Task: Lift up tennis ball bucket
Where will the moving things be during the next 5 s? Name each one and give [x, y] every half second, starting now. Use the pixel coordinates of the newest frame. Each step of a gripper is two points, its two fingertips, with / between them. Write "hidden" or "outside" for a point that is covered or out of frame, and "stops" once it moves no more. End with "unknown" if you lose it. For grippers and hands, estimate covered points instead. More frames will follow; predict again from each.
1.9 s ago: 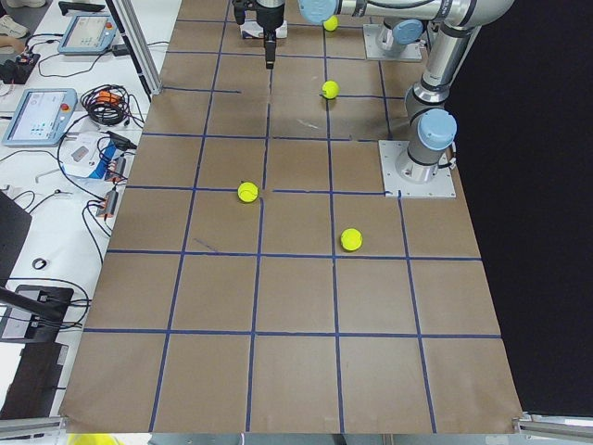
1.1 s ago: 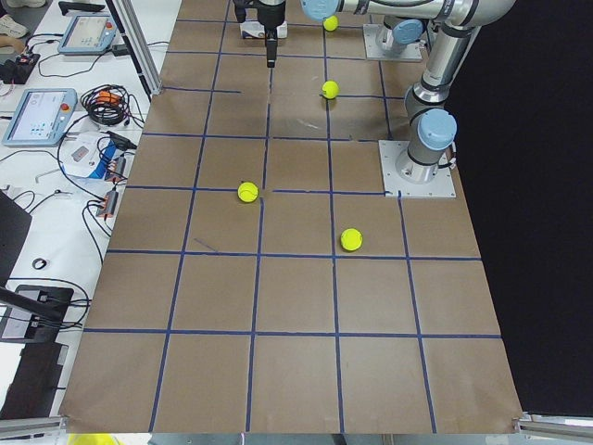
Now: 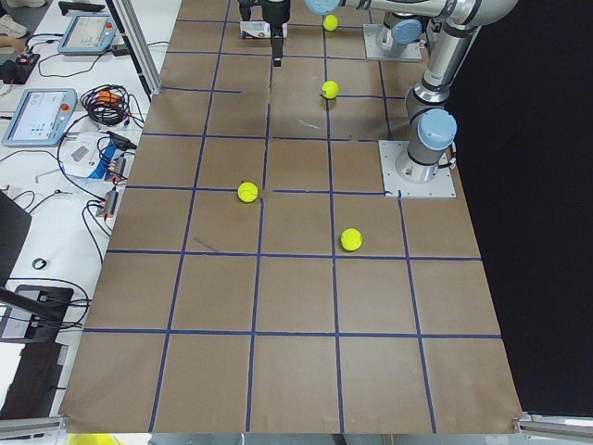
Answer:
white and blue tennis ball can: [264, 30] [264, 30] [264, 30] [262, 29] [260, 27] [253, 35] [241, 56] [231, 75] [233, 83] [232, 85] [230, 87]
left black gripper: outside outside [260, 22]/[261, 34] [259, 22]/[260, 34] [258, 22]/[259, 33] [250, 30]/[256, 40] [235, 48]/[251, 56] [222, 65]/[246, 71] [222, 75]/[246, 79] [219, 69]/[245, 73] [216, 62]/[244, 68]

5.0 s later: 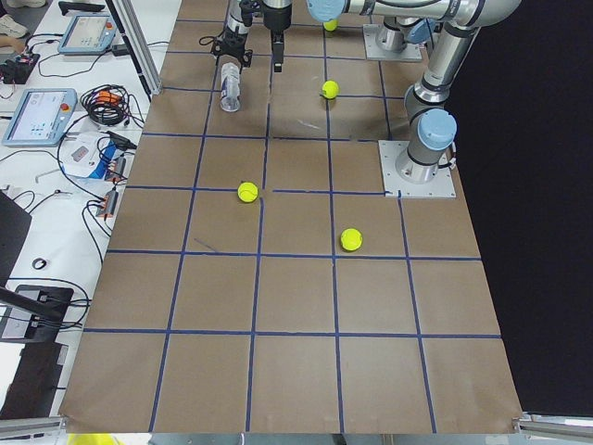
white and blue tennis ball can: [230, 87] [232, 87] [233, 87] [233, 87] [233, 87] [233, 87] [233, 83] [229, 71] [224, 61] [222, 60] [224, 72]
right black gripper: [278, 71]/[278, 56] [260, 80]/[259, 64] [247, 90]/[245, 75] [235, 101]/[234, 88] [231, 105]/[230, 94] [232, 103]/[232, 96] [232, 97]/[232, 92] [230, 79]/[230, 74] [228, 59]/[227, 55] [227, 51]/[226, 47] [227, 57]/[226, 53]

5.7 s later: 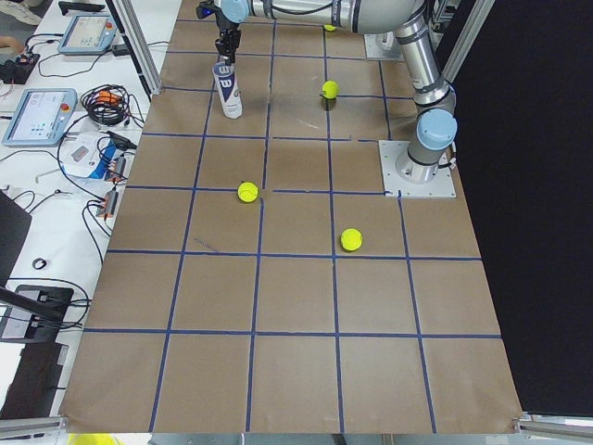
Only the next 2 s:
right black gripper: [228, 66]/[226, 62] [224, 56]/[234, 47] [237, 47]/[247, 32] [256, 64]/[263, 48] [262, 63]/[264, 48]

